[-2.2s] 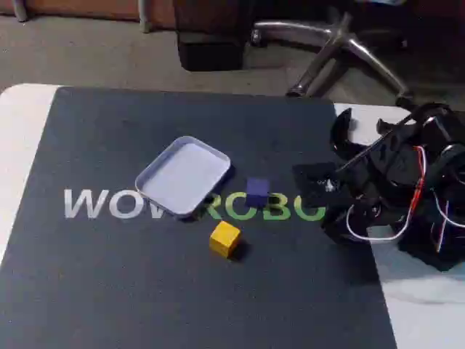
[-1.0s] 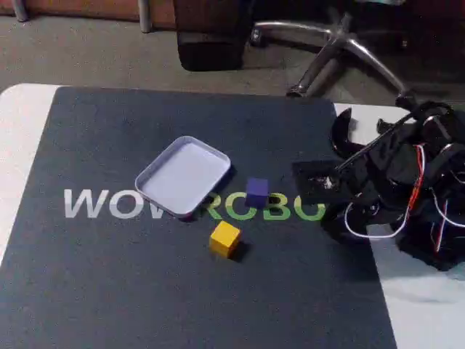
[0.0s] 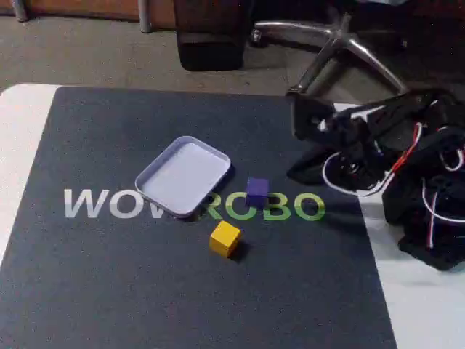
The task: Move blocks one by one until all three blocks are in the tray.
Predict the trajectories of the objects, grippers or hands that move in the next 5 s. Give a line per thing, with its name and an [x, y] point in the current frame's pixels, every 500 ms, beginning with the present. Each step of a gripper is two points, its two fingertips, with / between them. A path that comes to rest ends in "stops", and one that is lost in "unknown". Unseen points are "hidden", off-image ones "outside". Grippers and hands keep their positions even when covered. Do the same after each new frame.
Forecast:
yellow cube: [225, 239] [225, 239] [225, 239] [225, 239] [225, 239] [225, 239] [225, 239] [217, 218] [198, 140] [187, 165] [165, 173]
gripper: [289, 177]/[289, 177] [300, 163]/[300, 163] [249, 189]/[253, 207] [239, 203]/[234, 238] [230, 217]/[218, 249] [228, 219]/[215, 250] [226, 229]/[217, 252] [216, 208]/[209, 222] [198, 135]/[187, 144] [195, 131]/[175, 155] [223, 139]/[222, 178]

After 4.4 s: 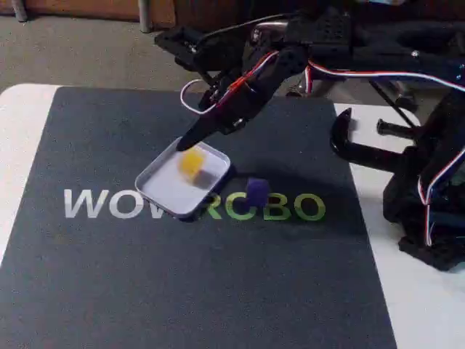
yellow cube: [191, 164] [169, 171] [156, 176] stops
purple cube: [257, 193] [257, 193] [257, 193] [257, 193] [257, 193] [257, 193] [240, 177] [219, 157] [198, 137] [196, 140] [206, 169]
gripper: [195, 131]/[177, 151] [213, 137]/[207, 174] [266, 151]/[274, 190] [261, 169]/[270, 206] [259, 181]/[264, 212] [251, 183]/[252, 204] [238, 175]/[235, 191] [192, 143]/[183, 153] [194, 124]/[183, 132] [194, 123]/[180, 134] [193, 108]/[174, 127]

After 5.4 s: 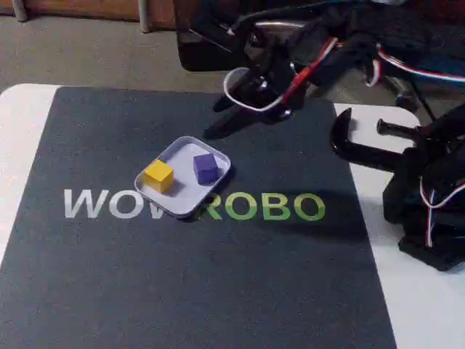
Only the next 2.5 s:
gripper: [211, 112]/[204, 138] [257, 140]/[257, 141] [284, 188]/[284, 188] [321, 222]/[321, 222] [321, 216]/[321, 216] [321, 215]/[321, 215]

